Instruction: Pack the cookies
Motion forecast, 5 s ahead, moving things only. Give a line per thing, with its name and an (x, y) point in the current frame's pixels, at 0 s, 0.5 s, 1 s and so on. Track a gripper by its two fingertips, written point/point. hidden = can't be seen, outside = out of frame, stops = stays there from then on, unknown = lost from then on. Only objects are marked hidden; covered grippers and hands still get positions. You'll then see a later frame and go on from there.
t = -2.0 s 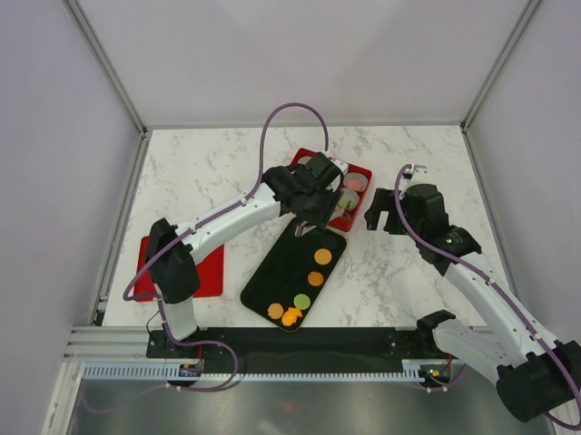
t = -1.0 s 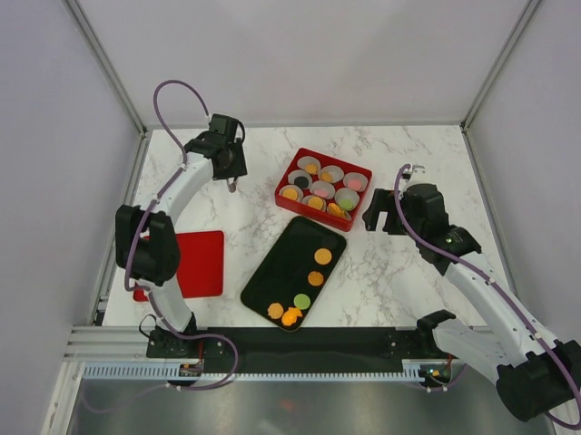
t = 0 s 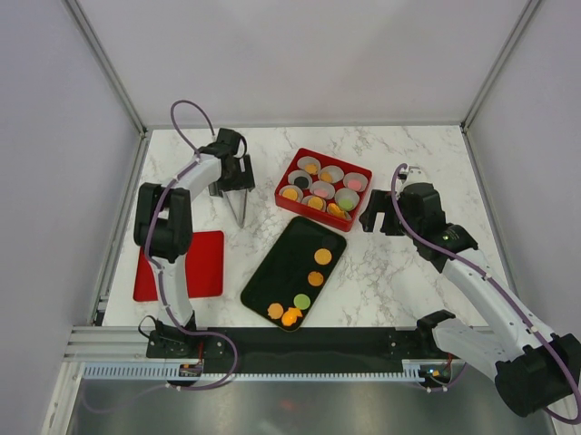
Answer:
red box lid: (181, 266) (181, 266) (181, 266) (182, 266) (191, 263) (205, 252) (216, 249) (226, 247) (228, 246) (234, 240) (254, 212)
robot's left gripper: (223, 195)/(248, 190) (206, 201)/(226, 194) (213, 247)/(225, 244) (220, 257)/(227, 255) (228, 249)/(228, 249) (238, 230)/(238, 230) (250, 231)/(250, 231) (259, 226)/(259, 226) (261, 224)/(262, 223) (247, 197)/(266, 189) (229, 177)/(256, 175)
robot's right gripper: (361, 217)/(391, 218) (357, 218)/(386, 220) (352, 220)/(379, 221) (344, 221)/(370, 222) (318, 225)/(342, 223) (275, 243)/(295, 235) (247, 253)/(266, 245) (247, 248)/(262, 243) (254, 245)/(257, 244) (257, 244)/(261, 243) (276, 206)/(279, 207)

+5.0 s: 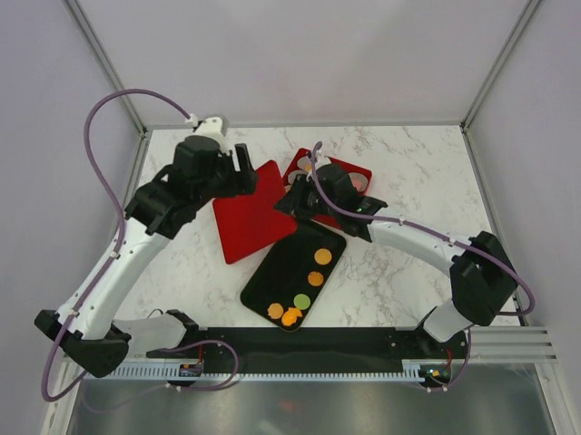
red box lid: (254, 211) (276, 182) (287, 174) (287, 178) (291, 178) (301, 178) (291, 167) (301, 154) (312, 145) (320, 148) (323, 145)
robot's left gripper: (229, 177)/(256, 176) (266, 203)/(295, 217) (289, 185)/(314, 205) (293, 182)/(307, 193) (302, 186)/(304, 188) (307, 186)/(309, 188) (285, 162)/(287, 163) (287, 149)/(289, 148) (295, 141)/(296, 141) stops
robot's right gripper: (276, 206)/(279, 206) (302, 169)/(306, 170) (308, 167)/(311, 169) (309, 168)/(313, 170) (309, 166)/(315, 170) (309, 133)/(334, 149) (359, 141)/(374, 159) (357, 174)/(361, 189) (347, 170)/(349, 185) (343, 160)/(341, 173) (344, 156)/(343, 158)

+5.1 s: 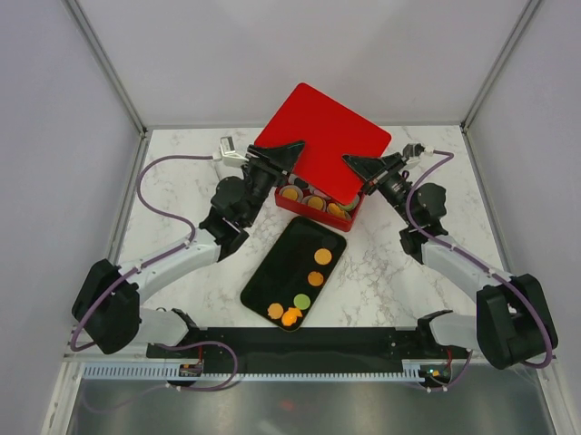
red box lid: (323, 144) (320, 147) (319, 153) (315, 168) (316, 170) (319, 170) (320, 176) (321, 177) (324, 179) (326, 182) (329, 183)
robot's left gripper: (300, 147)/(302, 140) (275, 188)/(285, 178) (238, 163)/(256, 151) (260, 148)/(278, 140) (266, 161)/(286, 154) (274, 168)/(293, 161) (278, 169)/(297, 162) (282, 171)/(300, 166) (284, 174)/(303, 169) (287, 175)/(305, 171) (289, 178)/(307, 174)
robot's right gripper: (343, 156)/(342, 158) (342, 148)/(342, 151) (336, 155)/(336, 157) (331, 168)/(331, 170) (333, 171)/(333, 173) (335, 172)/(335, 174) (336, 176)/(336, 178) (338, 177)/(338, 179) (341, 179)/(341, 182) (344, 180)/(343, 184) (353, 185)/(352, 191)

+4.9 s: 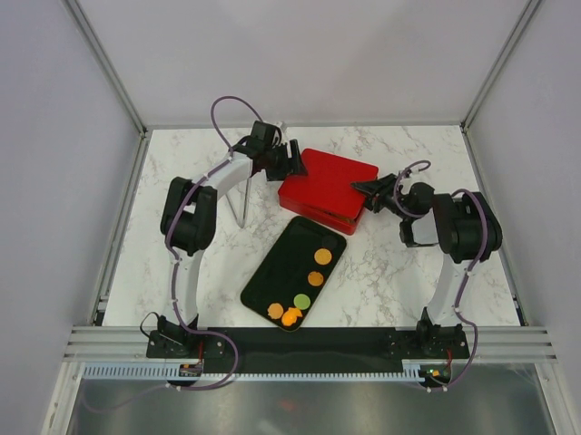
robot's right gripper: (351, 184)/(351, 190) (360, 188)/(360, 195) (368, 198)/(368, 204) (376, 202)/(377, 213) (379, 180)/(388, 194) (365, 186)/(377, 199) (365, 185)/(376, 196) (365, 185)/(376, 195) (363, 183)/(373, 191) (362, 181)/(371, 189) (356, 183)/(370, 193)

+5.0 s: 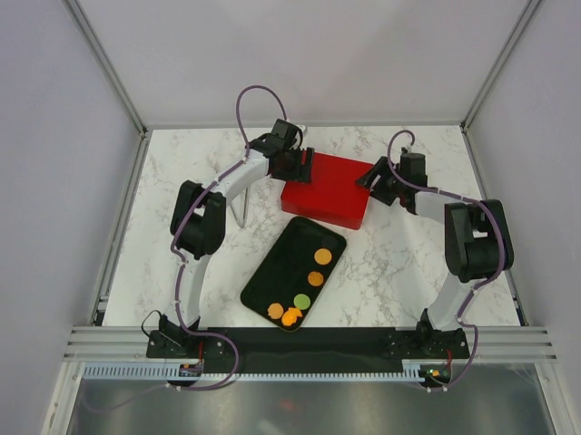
robot's right gripper: (356, 183)/(370, 194) (368, 169)/(382, 183) (367, 170)/(376, 180) (368, 171)/(376, 178) (369, 172)/(375, 179) (364, 181)/(377, 192) (357, 211)/(369, 220) (352, 214)/(361, 220) (335, 218)/(347, 224) (364, 181)/(380, 193) (363, 182)/(373, 190)

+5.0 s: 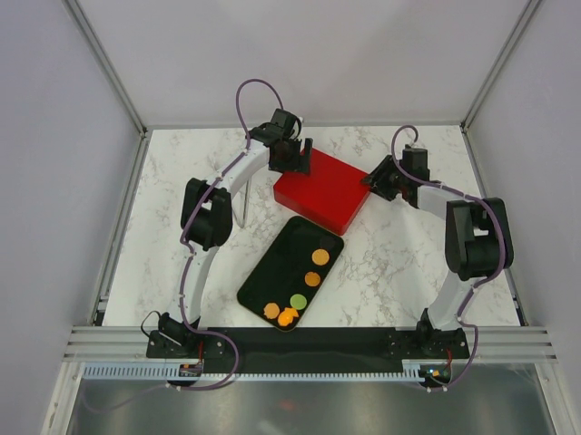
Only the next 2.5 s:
robot's left gripper: (288, 173)/(309, 175) (288, 173)/(309, 175) (289, 173)/(310, 175) (288, 172)/(310, 174) (270, 153)/(296, 155) (242, 213)/(268, 217)
robot's right gripper: (363, 182)/(373, 190) (365, 181)/(373, 191) (368, 179)/(375, 187) (372, 175)/(384, 185) (389, 140)/(411, 155) (395, 191)/(421, 202)

